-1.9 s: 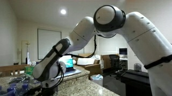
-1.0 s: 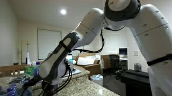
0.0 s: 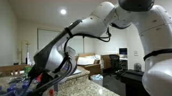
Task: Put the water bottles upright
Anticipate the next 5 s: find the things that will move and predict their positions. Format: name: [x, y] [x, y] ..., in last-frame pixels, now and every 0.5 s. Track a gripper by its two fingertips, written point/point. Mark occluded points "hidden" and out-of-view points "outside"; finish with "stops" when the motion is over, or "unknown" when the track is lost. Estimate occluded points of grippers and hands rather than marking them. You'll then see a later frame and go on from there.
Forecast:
clear water bottle with blue cap and red flower: hidden [47, 95] [64, 94] [68, 95] [67, 94] [67, 94] [67, 94] [67, 94] [67, 94] [66, 94] [63, 94]
gripper: outside [43, 90]/[43, 89] [56, 94]/[56, 93] [59, 95]/[59, 94] [64, 94]/[66, 89] outside/[77, 92] outside/[82, 92] [75, 93]/[78, 88] [77, 95]/[79, 90] outside/[78, 92] outside

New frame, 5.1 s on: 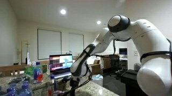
clear water bottle with blue cap and red flower: [62, 94] [56, 95] [54, 95] [51, 95] [47, 94] [46, 92] [46, 92] hidden hidden hidden hidden
gripper: outside outside outside outside [54, 91]/[54, 90] [49, 88]/[49, 87] [44, 83]/[45, 82] [45, 90]/[47, 87] outside outside outside/[39, 95]

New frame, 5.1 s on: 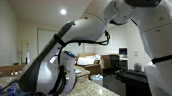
gripper: outside/[43, 95] outside outside/[49, 92] [47, 95]/[61, 94] outside outside outside outside outside outside outside

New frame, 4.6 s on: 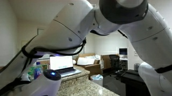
gripper: outside outside outside outside outside outside outside outside [46, 94]/[48, 93] [47, 90]/[49, 89] [48, 85]/[49, 85]

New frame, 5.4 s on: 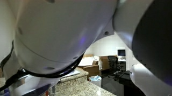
gripper: [51, 82]/[52, 82] [65, 81]/[66, 81] [78, 80]/[80, 81] [77, 80]/[81, 81] [88, 66]/[94, 70] [95, 66]/[102, 71] [92, 72]/[97, 78] [82, 73]/[87, 80] [78, 74]/[85, 80] [77, 75]/[86, 80] [84, 72]/[93, 72]

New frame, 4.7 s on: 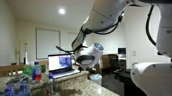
gripper: [81, 72]/[90, 75] [84, 73]/[93, 74] [81, 77]/[90, 77] [84, 88]/[92, 85] [80, 86]/[89, 82] [79, 81]/[85, 76] [74, 86]/[79, 79] outside/[68, 87] outside/[61, 91] outside/[59, 88] [52, 91]/[57, 83]

